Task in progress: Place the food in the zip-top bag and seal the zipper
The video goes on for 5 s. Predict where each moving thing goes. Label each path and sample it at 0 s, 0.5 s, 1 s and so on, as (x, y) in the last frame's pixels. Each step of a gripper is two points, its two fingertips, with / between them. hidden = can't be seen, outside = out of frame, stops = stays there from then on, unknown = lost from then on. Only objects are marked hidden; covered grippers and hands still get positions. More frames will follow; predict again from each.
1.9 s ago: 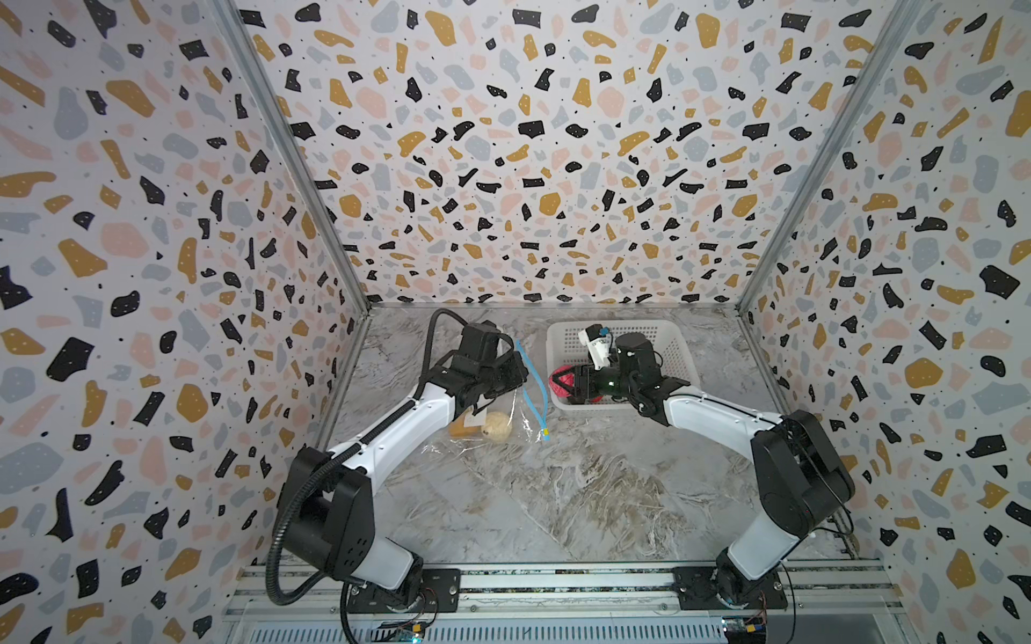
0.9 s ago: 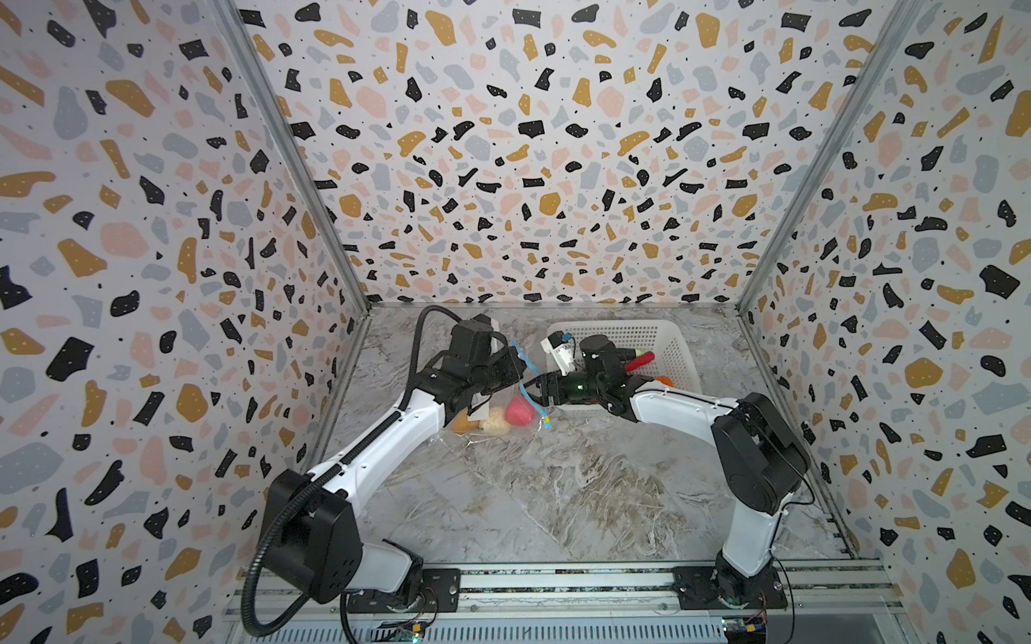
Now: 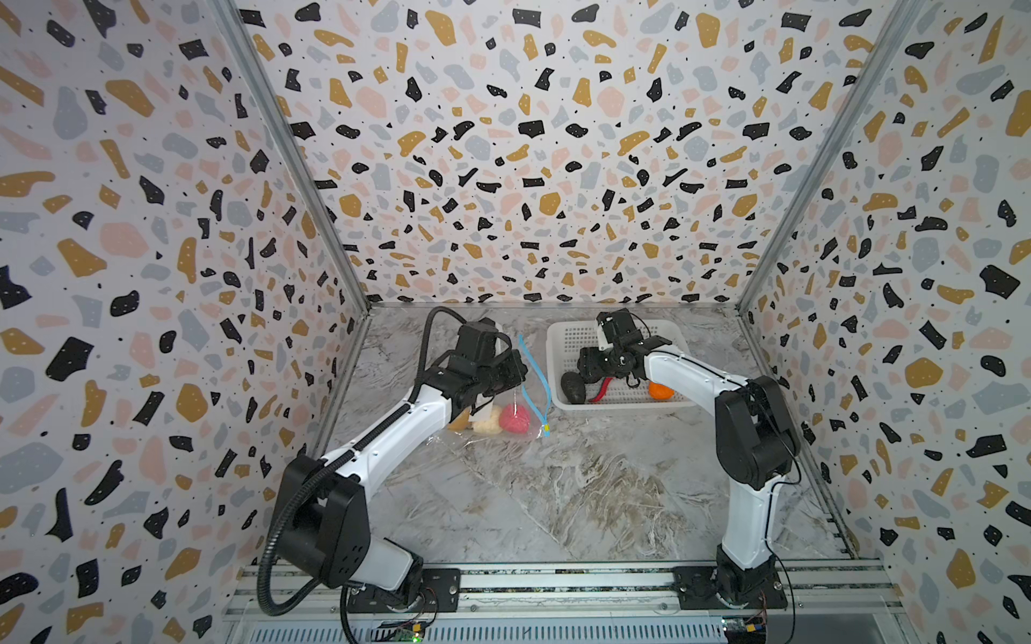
dark round avocado: (590, 365) (590, 365) (590, 365) (593, 364) (566, 374) (541, 387) (530, 398) (519, 409) stops
robot's right gripper: (579, 364)/(604, 365) (576, 364)/(604, 366) (581, 365)/(599, 366) (591, 358)/(608, 359) (549, 373)/(562, 368) (527, 391)/(540, 386) (518, 386)/(532, 379) (553, 361)/(571, 355) (559, 380)/(582, 375) (563, 387)/(585, 382) (567, 383)/(585, 380)

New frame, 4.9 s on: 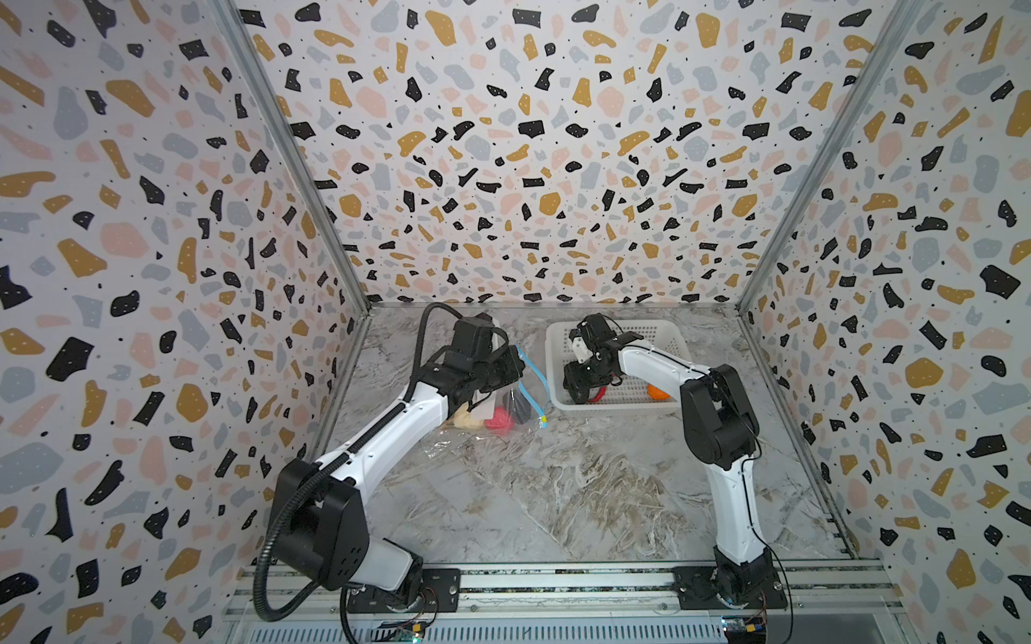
dark oval avocado: (577, 382) (577, 369) (550, 375) (527, 380) (519, 384) (515, 399) (518, 409) stops
robot's right gripper: (566, 385)/(584, 382) (574, 366)/(590, 364) (522, 375)/(534, 369) (504, 379)/(514, 373) (492, 385)/(501, 380) (488, 387)/(500, 381) (542, 361)/(560, 357) (603, 363)/(626, 367) (630, 356)/(652, 364) (627, 359)/(643, 365) (624, 360)/(634, 365)

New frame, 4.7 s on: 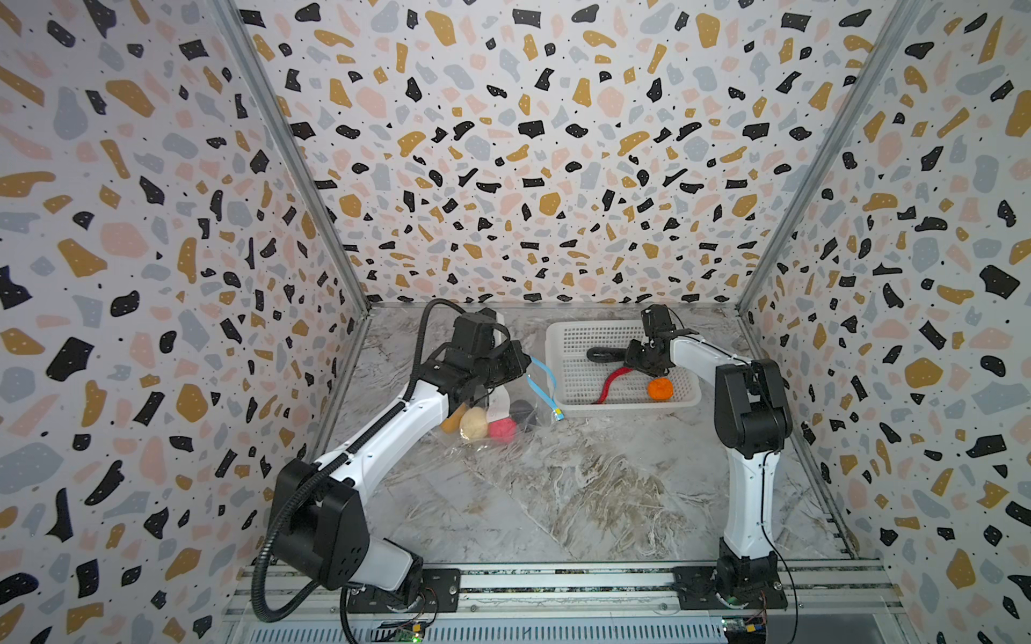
long red chili pepper: (620, 374) (623, 369) (625, 365) (626, 347) (595, 339) (553, 343) (523, 376) (504, 407) stops
robot's right gripper: (625, 362)/(640, 368) (624, 359)/(631, 363) (625, 354)/(629, 358) (635, 322)/(638, 325) (602, 311)/(605, 313) (561, 324)/(564, 326) (528, 345)/(534, 348) (530, 354)/(537, 357) (568, 328)/(580, 332) (617, 362)/(638, 363) (646, 374)/(671, 374)

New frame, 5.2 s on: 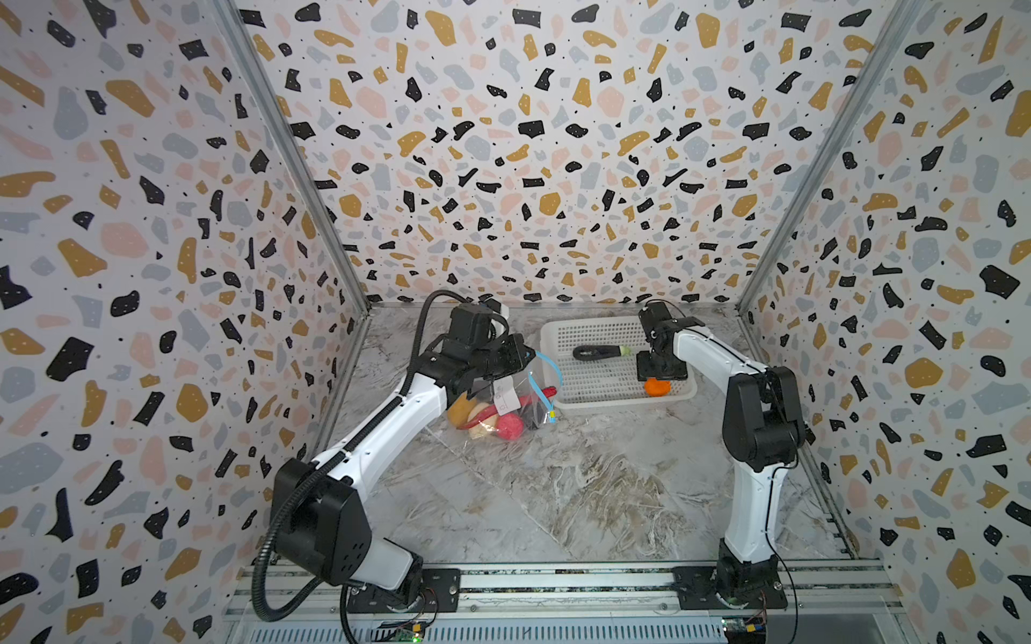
small orange: (656, 385) (648, 382) (635, 375) (597, 361) (568, 362) (559, 360) (548, 364) (544, 370) (542, 376) hidden hidden
robot's right gripper: (645, 377)/(672, 377) (635, 383)/(658, 383) (625, 374)/(645, 376) (576, 358)/(592, 358) (559, 361)/(574, 360) (546, 358)/(560, 356) (533, 361)/(544, 359) (528, 371)/(539, 368) (528, 371)/(537, 367) (520, 386)/(531, 382) (521, 380)/(538, 374)

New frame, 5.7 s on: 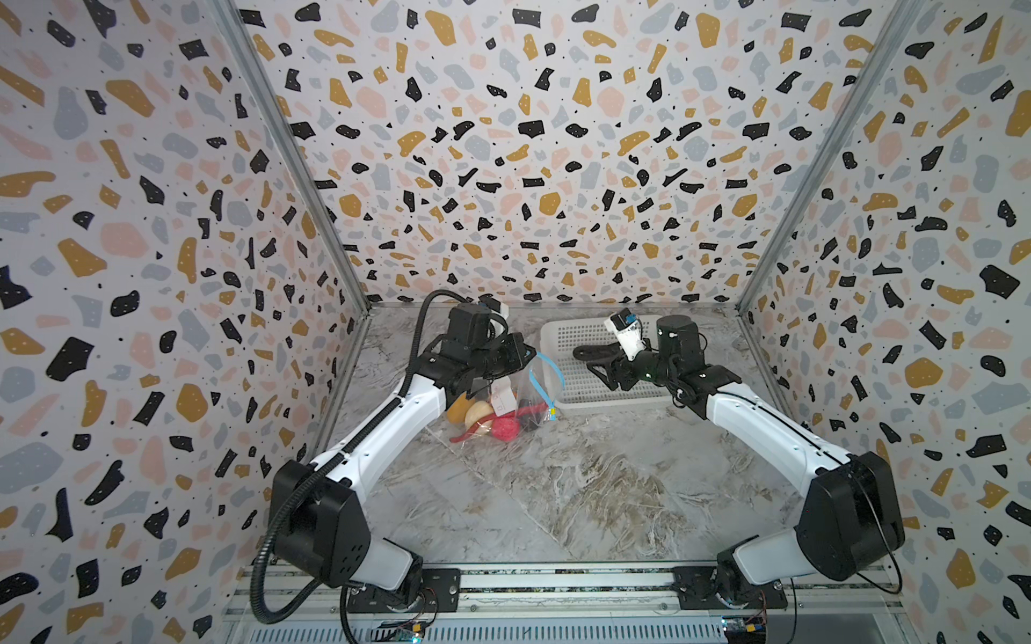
dark eggplant: (601, 353) (601, 353) (601, 353) (601, 353) (600, 354) (600, 356) (604, 352) (587, 336) (559, 347) (543, 360) (535, 372)
robot's right gripper: (589, 365)/(608, 349) (598, 374)/(615, 354) (603, 371)/(617, 350) (588, 360)/(599, 337) (584, 361)/(591, 343) (584, 362)/(590, 349) (593, 352)/(601, 341) (572, 327)/(583, 320) (550, 331)/(560, 331) (533, 350)/(543, 349) (523, 370)/(534, 367)

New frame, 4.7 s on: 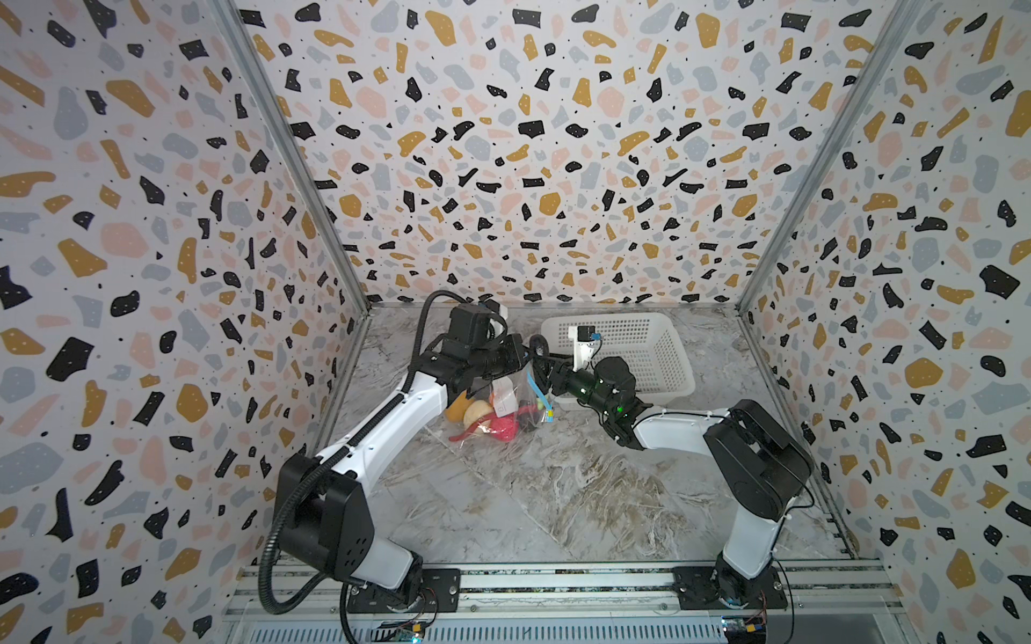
clear zip-top bag: (499, 401) (496, 399) (492, 399) (496, 399) (503, 400) (517, 406) (524, 416) stops
white plastic basket: (615, 357) (615, 357) (615, 357) (615, 357) (615, 357) (615, 357) (615, 357) (615, 357) (615, 357) (613, 348) (606, 324)
round red fruit: (504, 427) (501, 425) (492, 425) (494, 426) (502, 429) (518, 435) (533, 445) stops
dark oval avocado: (528, 417) (524, 417) (515, 420) (517, 420) (525, 417) (538, 417) (545, 424) stops
long red chili pepper: (495, 420) (490, 419) (481, 415) (481, 414) (485, 417) (500, 427) (511, 436) stops
dark eggplant: (540, 367) (532, 377) (528, 385) (526, 393) (526, 400) (534, 405) (542, 410) stops
pale round bun: (478, 417) (477, 417) (469, 415) (471, 417) (479, 424) (499, 439) (514, 450) stops
golden-brown potato: (459, 407) (456, 406) (454, 402) (458, 402) (466, 406) (484, 420) (493, 433) stops
robot's right gripper: (529, 358)/(540, 356) (512, 371)/(523, 368) (503, 387)/(514, 379) (508, 384)/(522, 374) (519, 377)/(534, 372) (539, 361)/(550, 365) (537, 355)/(547, 365) (546, 334)/(561, 339) (590, 424)/(618, 417) (591, 395)/(619, 390) (577, 368)/(603, 363)

